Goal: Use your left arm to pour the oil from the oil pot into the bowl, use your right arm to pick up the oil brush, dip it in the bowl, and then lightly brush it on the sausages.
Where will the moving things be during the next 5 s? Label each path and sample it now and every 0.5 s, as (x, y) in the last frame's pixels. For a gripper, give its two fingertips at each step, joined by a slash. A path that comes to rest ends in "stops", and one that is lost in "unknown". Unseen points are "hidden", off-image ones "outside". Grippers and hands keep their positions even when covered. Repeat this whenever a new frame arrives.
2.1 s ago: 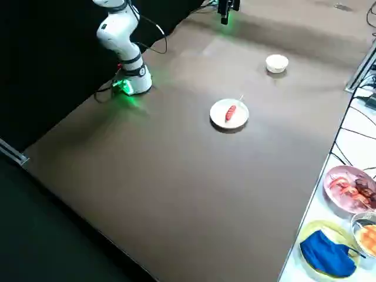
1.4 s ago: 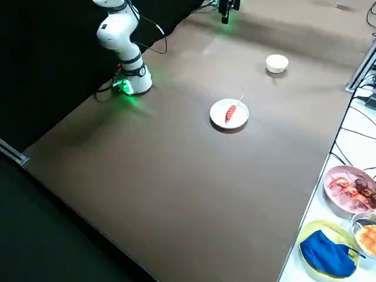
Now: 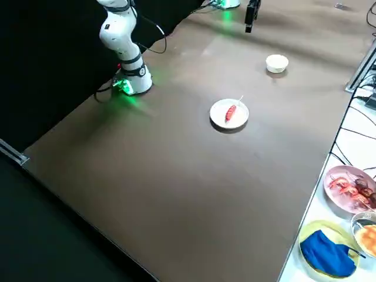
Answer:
robot's right gripper: (250, 32)/(254, 20) (262, 34)/(266, 22) (266, 42)/(271, 28) (265, 55)/(270, 41) (268, 53)/(273, 37) (269, 55)/(276, 39) (272, 57)/(279, 41) (273, 58)/(281, 42) (274, 61)/(283, 45) (275, 63)/(284, 48) (276, 64)/(285, 50)

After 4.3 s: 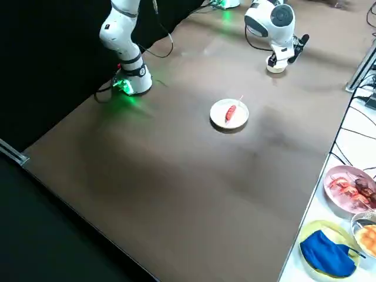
clear oil bottle with white top: (340, 2) hidden hidden hidden hidden (323, 15) (310, 21) hidden hidden hidden hidden
robot's left gripper: outside outside outside outside outside (320, 16)/(331, 13) (297, 28)/(308, 25) (288, 35)/(299, 32) (285, 40)/(296, 37) (283, 46)/(293, 43) (282, 47)/(292, 44)
robot's right gripper: (275, 63)/(284, 47) (276, 63)/(285, 49) (276, 64)/(284, 51) (277, 64)/(284, 52) (277, 64)/(285, 52) (277, 65)/(284, 53) (278, 68)/(284, 58) (280, 72)/(286, 63) (278, 73)/(282, 63) (276, 72)/(279, 63) (276, 72)/(279, 64)

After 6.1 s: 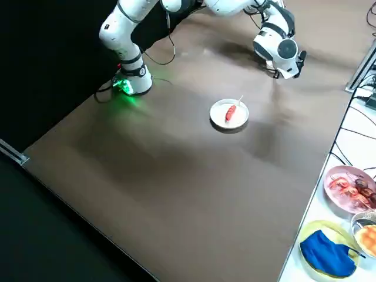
clear oil bottle with white top: hidden hidden hidden (309, 30) (315, 25) (322, 19) (328, 14) (326, 10) (324, 7) (321, 7) (320, 8)
wooden oil brush: (274, 78) (274, 78) (274, 78) (274, 78) (274, 78) (274, 78) (274, 78) (274, 77) (274, 76) (275, 75) (276, 68)
robot's left gripper: (281, 48)/(291, 45) (282, 47)/(292, 44) (287, 45)/(298, 41) (302, 38)/(313, 33) (312, 31)/(323, 26) (321, 25)/(332, 21) (320, 17)/(331, 16) (320, 3)/(331, 3) outside/(329, 1) (316, 3)/(326, 4) (314, 5)/(323, 6)
robot's right gripper: (277, 71)/(279, 65) (277, 71)/(278, 66) (277, 71)/(279, 66) (277, 70)/(279, 66) (277, 70)/(278, 66) (277, 70)/(278, 66) (276, 69)/(277, 65) (277, 68)/(277, 66) (277, 67)/(277, 66) (277, 66)/(278, 65) (278, 62)/(279, 62)

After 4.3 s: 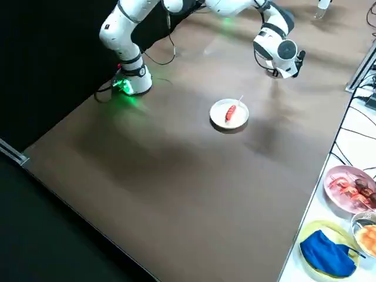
wooden oil brush: (274, 76) (275, 74) (278, 60) (277, 53) (267, 62) (257, 78) (246, 93) (239, 106) (236, 115) (237, 115) (240, 110)
robot's left gripper: (318, 1)/(328, 3) (315, 4)/(324, 6) (315, 4)/(325, 4) outside outside (317, 1)/(327, 1) (316, 0)/outside outside outside outside outside
robot's right gripper: (277, 66)/(277, 66) (278, 65)/(278, 64) (282, 56)/(282, 55) (285, 45)/(285, 44) (272, 63)/(273, 62) (259, 83)/(260, 82) (252, 94)/(253, 93) (247, 101)/(247, 100) (245, 109)/(245, 108) (243, 114)/(244, 113) (250, 103)/(251, 102)

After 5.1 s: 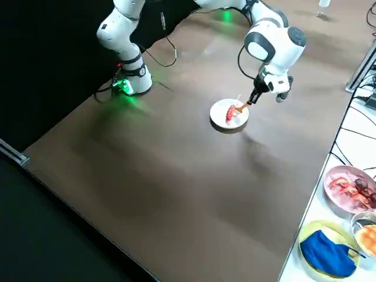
wooden oil brush: (241, 108) (239, 106) (236, 104) (234, 104) (238, 112) hidden hidden hidden hidden hidden hidden
robot's right gripper: (251, 102)/(251, 101) (250, 90)/(251, 89) (245, 91)/(245, 90) (245, 101)/(245, 100) (247, 109)/(247, 108) (257, 87)/(257, 87) (275, 47)/(275, 47) (283, 51)/(284, 51) (280, 58)/(281, 58) (280, 60)/(281, 59) (278, 63)/(279, 62)

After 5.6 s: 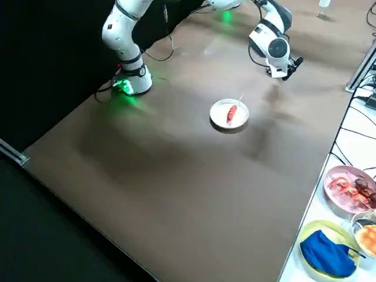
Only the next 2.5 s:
robot's right gripper: (277, 67)/(280, 62) (277, 66)/(282, 59) (267, 66)/(273, 58) (262, 65)/(269, 50) (250, 49)/(258, 31) (239, 37)/(246, 21)

